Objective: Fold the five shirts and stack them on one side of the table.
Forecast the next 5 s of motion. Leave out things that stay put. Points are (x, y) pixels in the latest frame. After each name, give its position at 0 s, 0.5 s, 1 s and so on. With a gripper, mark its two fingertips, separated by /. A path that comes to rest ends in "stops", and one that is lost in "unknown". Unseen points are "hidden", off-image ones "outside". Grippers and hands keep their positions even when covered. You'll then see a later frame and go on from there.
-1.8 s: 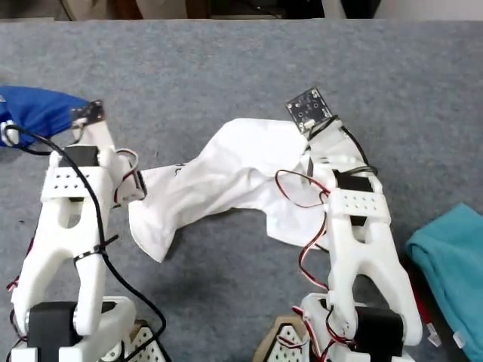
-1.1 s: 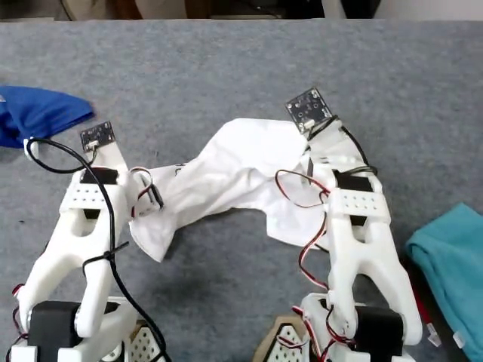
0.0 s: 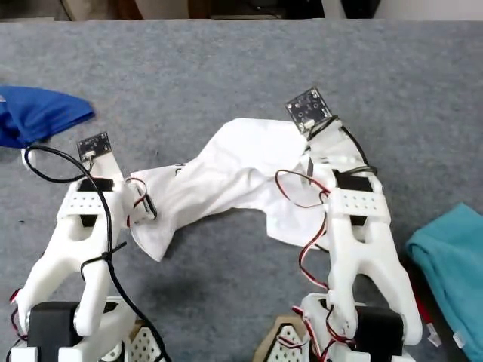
white printed T-shirt: (239, 183) (239, 183) (239, 183) (240, 174) (242, 149) (260, 159) (260, 220) (249, 140) (195, 175) (201, 179) (201, 179)
left gripper: (144, 201)/(136, 224) (141, 206)/(139, 212) (148, 207)/(146, 211) (131, 172)/(130, 177) (79, 94)/(77, 99) (21, 73)/(18, 78) (0, 138)/(0, 142) (56, 77)/(51, 80) (71, 63)/(65, 66) (92, 134)/(90, 139) (95, 153)/(92, 157)
right gripper: (310, 174)/(313, 179) (310, 174)/(313, 179) (310, 174)/(313, 179) (336, 142)/(340, 146) (414, 67)/(419, 71) (481, 61)/(481, 65) (481, 130)/(481, 136) (469, 0)/(479, 2) (392, 5)/(401, 6) (291, 100)/(298, 110) (260, 118)/(271, 132)

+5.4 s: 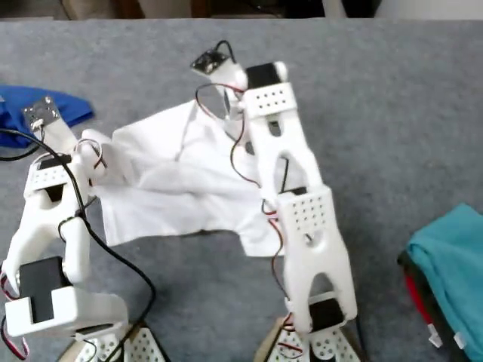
white printed T-shirt: (201, 179) (201, 179) (205, 179) (214, 184) (223, 188) (229, 192) stops
left gripper: (97, 167)/(94, 172) (97, 167)/(94, 172) (97, 167)/(94, 172) (104, 172)/(102, 177) (111, 177)/(109, 182) (117, 181)/(115, 186) stops
right gripper: (236, 132)/(250, 149) (218, 134)/(231, 151) (241, 158)/(247, 165) (251, 151)/(259, 162) (261, 144)/(272, 159) (260, 141)/(273, 159) (223, 153)/(234, 169) (224, 160)/(234, 176) (225, 162)/(233, 173) (227, 164)/(233, 170) (226, 164)/(234, 174)

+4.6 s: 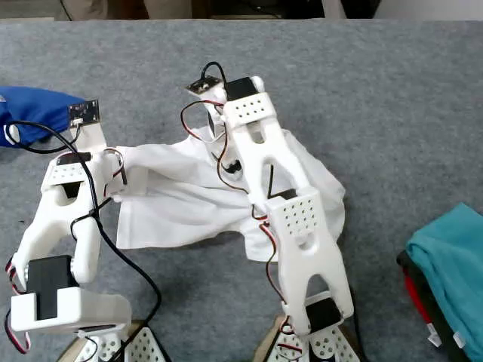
left gripper: (117, 181)/(115, 186) (117, 181)/(115, 186) (117, 181)/(115, 186) (117, 181)/(115, 186) (114, 161)/(111, 166) (108, 126)/(105, 130) (111, 145)/(108, 149) (114, 158)/(111, 163) (117, 172)/(114, 176) (118, 183)/(115, 188) (110, 186)/(107, 191)
right gripper: (228, 164)/(234, 170) (226, 164)/(234, 175) (228, 171)/(236, 177) (240, 162)/(246, 165) (274, 115)/(281, 118) (315, 62)/(321, 65) (315, 80)/(322, 83) (291, 119)/(302, 125) (267, 158)/(281, 167) (249, 189)/(267, 200) (256, 191)/(277, 197)

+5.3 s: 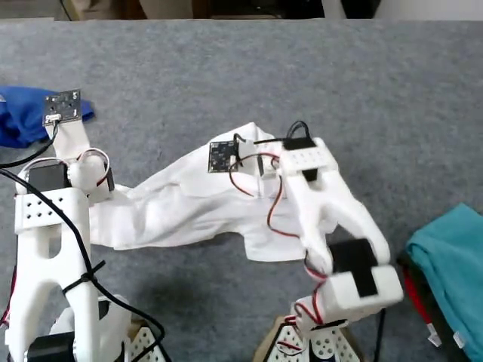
white printed T-shirt: (223, 199) (223, 199) (223, 199) (223, 199) (223, 199) (223, 199) (223, 199) (224, 199) (224, 199) (225, 198) (222, 178)
left gripper: (106, 188)/(103, 192) (106, 188)/(103, 192) (106, 188)/(103, 192) (106, 188)/(103, 192) (106, 188)/(103, 192) (106, 188)/(103, 192) (106, 188)/(103, 192) (106, 187)/(103, 192) (106, 185)/(103, 189) (106, 182)/(103, 186) (90, 124)/(83, 126)
right gripper: (260, 192)/(283, 195) (255, 201)/(279, 203) (251, 211)/(274, 212) (249, 218)/(271, 218) (249, 219)/(268, 218) (248, 221)/(262, 219) (245, 220)/(252, 220) (248, 210)/(254, 211) (255, 196)/(261, 197) (263, 181)/(268, 183) (315, 109)/(321, 111)

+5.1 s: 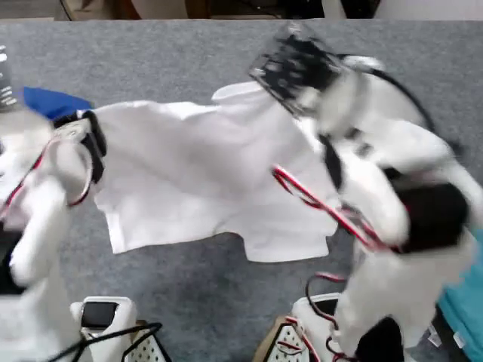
white printed T-shirt: (222, 173) (237, 173) (241, 215) (233, 189) (226, 173) (225, 168) (225, 179) (229, 194) (232, 209) (231, 213) (231, 216)
left gripper: (87, 112)/(79, 114) (36, 132)/(27, 136) (24, 135)/(16, 139) (90, 103)/(82, 104) (105, 80)/(100, 83) (106, 71)/(102, 75) (103, 101)/(99, 104) (111, 154)/(107, 158) (119, 207)/(115, 211) (118, 225)/(114, 228) (116, 232)/(112, 236)
right gripper: (326, 94)/(332, 97) (462, 63)/(474, 60) (465, 110)/(467, 113) (375, 36)/(382, 38) (313, 47)/(319, 50) (308, 47)/(313, 50) (314, 86)/(319, 90) (314, 157)/(320, 161) (315, 228)/(320, 232) (316, 250)/(321, 253) (316, 269)/(321, 271)

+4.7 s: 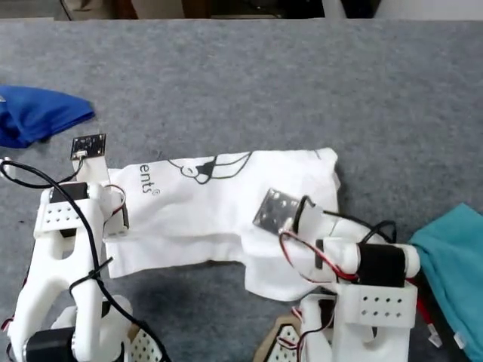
left gripper: (117, 232)/(113, 235) (115, 233)/(111, 237) (120, 244)/(116, 247) (121, 249)/(116, 258) (119, 249)/(112, 263) (109, 227)/(101, 246) (112, 199)/(105, 219) (121, 191)/(115, 212) (115, 183)/(109, 205) (117, 182)/(111, 203) (122, 182)/(117, 202)
right gripper: (316, 259)/(321, 261) (316, 276)/(321, 278) (312, 285)/(318, 287) (311, 285)/(322, 287) (310, 286)/(327, 289) (313, 274)/(332, 278) (317, 206)/(335, 218) (301, 176)/(319, 191) (309, 166)/(326, 182) (309, 165)/(326, 181) (305, 167)/(321, 181)

